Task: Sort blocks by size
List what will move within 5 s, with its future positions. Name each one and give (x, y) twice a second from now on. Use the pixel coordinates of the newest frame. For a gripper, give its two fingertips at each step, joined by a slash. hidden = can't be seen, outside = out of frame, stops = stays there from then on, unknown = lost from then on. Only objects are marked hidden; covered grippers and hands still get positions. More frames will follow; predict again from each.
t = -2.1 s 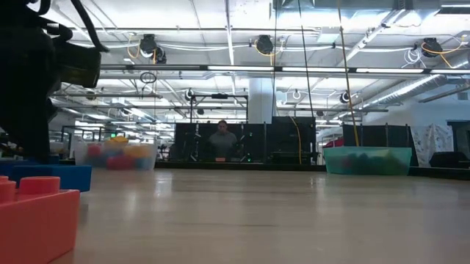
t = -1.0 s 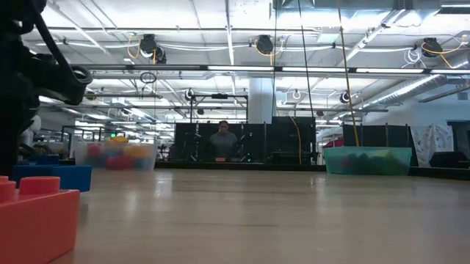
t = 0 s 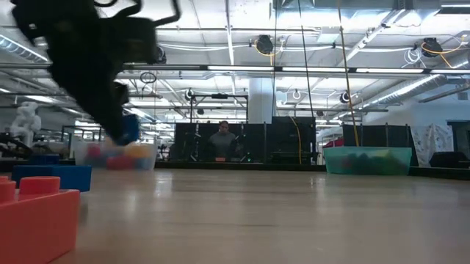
small blue block: (126, 129) (177, 64) (188, 50) (184, 33) hidden hidden hidden hidden hidden hidden hidden
robot's left gripper: (125, 144)/(121, 137) (181, 85)/(171, 62) (191, 73)/(177, 43) (194, 57)/(178, 24) (205, 71)/(180, 15) (160, 100)/(155, 81) (108, 111)/(111, 99) (91, 130)/(98, 123) (58, 146)/(73, 137) (34, 161)/(56, 159) (38, 173)/(53, 176)
robot's right gripper: outside outside (207, 38)/(194, 23) (180, 53)/(169, 37) (177, 48)/(174, 43) (342, 31)/(333, 40) outside outside outside outside outside

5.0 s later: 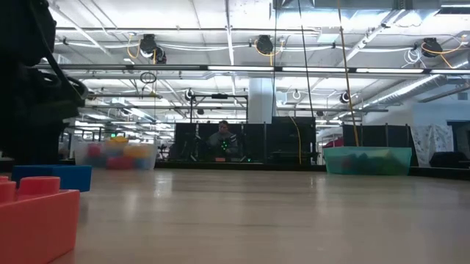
small blue block: (44, 164) (88, 143) hidden (426, 174) stops
blue block: (51, 180) (51, 180) (51, 180) (51, 180) (51, 180) (60, 180) (96, 154) (162, 104) (190, 75) (190, 57) hidden
robot's left gripper: (38, 173)/(53, 176) (94, 153)/(96, 151) (168, 80)/(168, 78) (124, 110)/(115, 97) (93, 123)/(27, 106) (79, 187)/(1, 195) (90, 185)/(58, 185) (172, 130)/(156, 112) (200, 91)/(186, 64) (205, 87)/(185, 50) (201, 113)/(179, 79)
robot's right gripper: outside (438, 42)/(423, 55) (267, 43)/(266, 38) (278, 67)/(281, 78) (271, 63)/(277, 77) (271, 62)/(278, 77) (250, 84)/(258, 96) (200, 113)/(201, 87) (191, 106)/(191, 78) (195, 70)/(196, 61) outside/(427, 15)

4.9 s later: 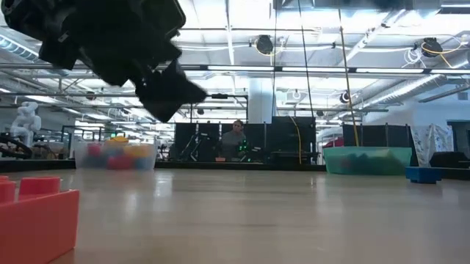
small blue block: (424, 175) (424, 175) (424, 175) (424, 175) (424, 175) (424, 164) (426, 137) (428, 110) (448, 76) hidden hidden
robot's left gripper: (204, 99)/(178, 59) (198, 133)/(181, 109) (200, 133)/(186, 111) (200, 134)/(185, 114) (202, 133)/(186, 118) (199, 137)/(182, 123) (193, 144)/(175, 130) (194, 143)/(177, 128) (191, 142)/(171, 127) (175, 141)/(143, 121) (121, 88)/(19, 44)
robot's right gripper: outside/(333, 1) outside outside (461, 144)/(446, 135) (432, 158)/(418, 152) (435, 175)/(420, 167) (433, 187)/(422, 181) (418, 147)/(415, 150) outside outside outside

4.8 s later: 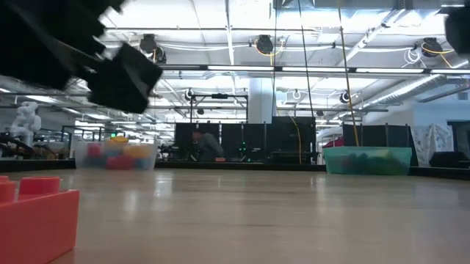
red block: (37, 221) (37, 221) (37, 221) (32, 225) (47, 217) (53, 214) (168, 109) (283, 3) (289, 3) (295, 2) hidden
robot's left gripper: (141, 109)/(64, 81) (105, 82)/outside (103, 104)/outside (42, 188)/outside (52, 223)/outside (64, 213)/outside (212, 73)/(203, 32) (287, 1)/outside outside (312, 2)/outside (311, 2)/outside
robot's right gripper: outside outside outside/(342, 24) outside/(336, 25) outside/(331, 6) (304, 28)/(300, 58) outside outside outside outside outside

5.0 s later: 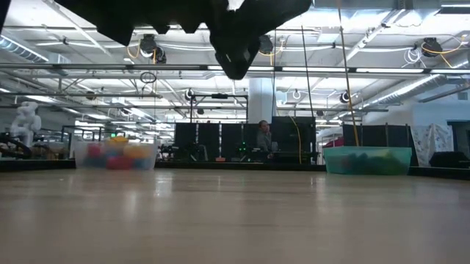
robot's left gripper: (311, 2)/outside (281, 88)/(273, 44) (277, 91)/(266, 45) (226, 30)/outside outside outside (155, 17)/(155, 17) (159, 50)/(159, 50) (161, 63)/(161, 63) (145, 73)/(145, 73) (130, 59)/(130, 59)
robot's right gripper: outside outside outside outside (333, 28)/(334, 39) (247, 6)/(247, 6) outside (297, 4)/(297, 4) (318, 28)/(318, 28) (342, 51)/(342, 51) (361, 47)/(361, 47)

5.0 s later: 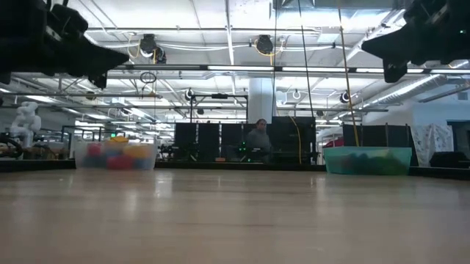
robot's left gripper: (130, 59)/(130, 59) (123, 60)/(123, 60) (118, 55)/(118, 55) (124, 61)/(124, 61) (123, 65)/(123, 65) (123, 67)/(123, 67) (123, 68)/(123, 68) (123, 65)/(122, 64) stops
robot's right gripper: (361, 47)/(361, 47) (361, 57)/(361, 57) (367, 52)/(367, 52) (368, 51)/(368, 51) (369, 61)/(369, 61) (360, 69)/(360, 69) (358, 65)/(358, 65) (356, 71)/(356, 71) stops

